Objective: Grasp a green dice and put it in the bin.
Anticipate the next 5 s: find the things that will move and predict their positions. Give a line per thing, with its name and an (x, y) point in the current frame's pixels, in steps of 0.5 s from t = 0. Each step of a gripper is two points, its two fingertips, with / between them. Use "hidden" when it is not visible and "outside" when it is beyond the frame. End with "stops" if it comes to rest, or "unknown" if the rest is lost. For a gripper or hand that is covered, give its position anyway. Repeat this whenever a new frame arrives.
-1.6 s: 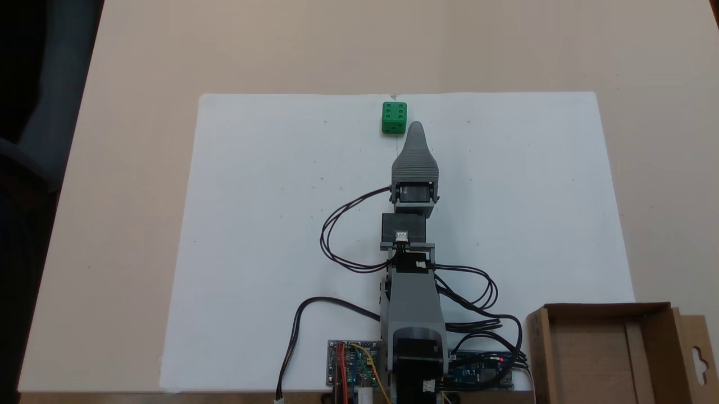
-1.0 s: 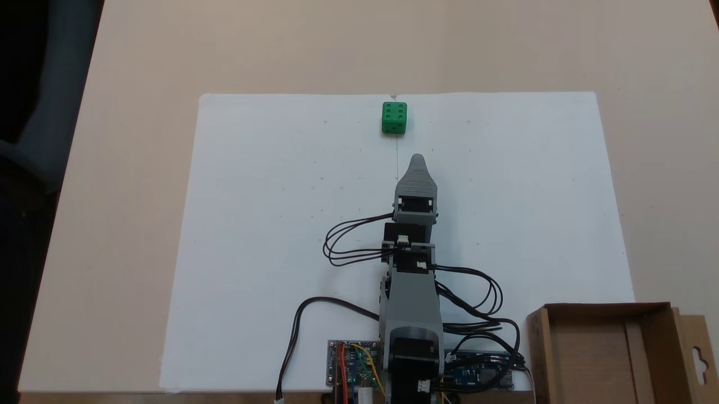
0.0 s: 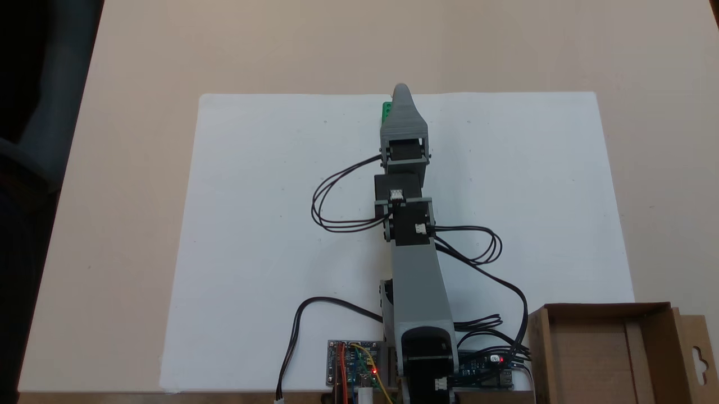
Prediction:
gripper: (404, 78)/(400, 91) (388, 42)/(387, 77) (375, 29)/(382, 70) (370, 36)/(379, 74) (366, 39)/(376, 76) (353, 42)/(366, 77) (372, 37)/(382, 72) (373, 52)/(382, 84) (374, 62)/(384, 93) (378, 63)/(387, 94) (381, 62)/(387, 94)

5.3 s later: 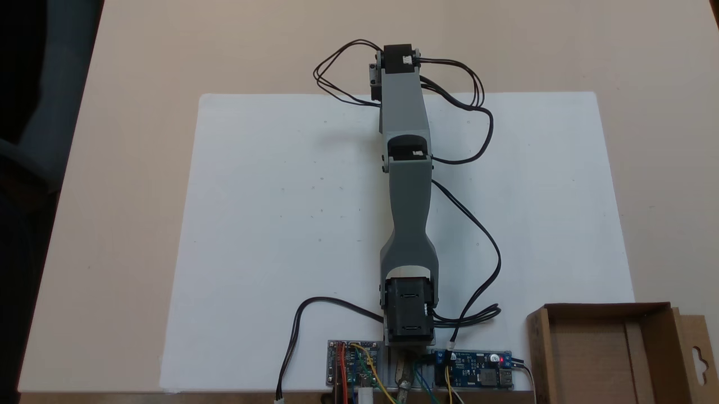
gripper: (386, 62)/(390, 94) (386, 68)/(390, 94) (396, 73)/(398, 91) (551, 22)/(542, 46) outside/(701, 164) outside outside/(694, 349) outside/(684, 337) outside/(677, 117) outside/(485, 17) (398, 72)/(399, 109)

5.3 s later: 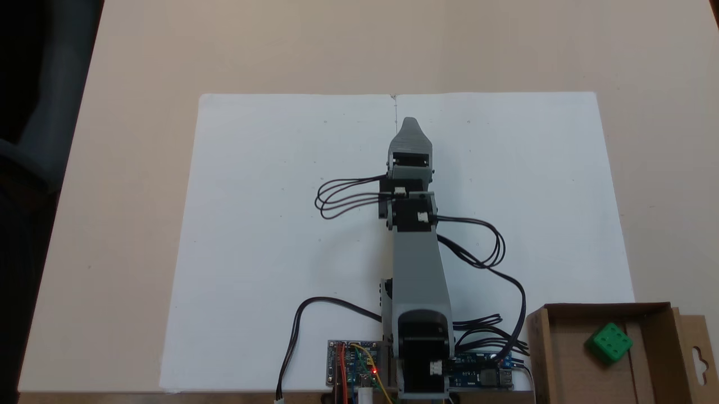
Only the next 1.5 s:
gripper: (400, 85)/(401, 117) (403, 118)/(402, 140) (410, 129)/(406, 140) (415, 137)/(410, 137)

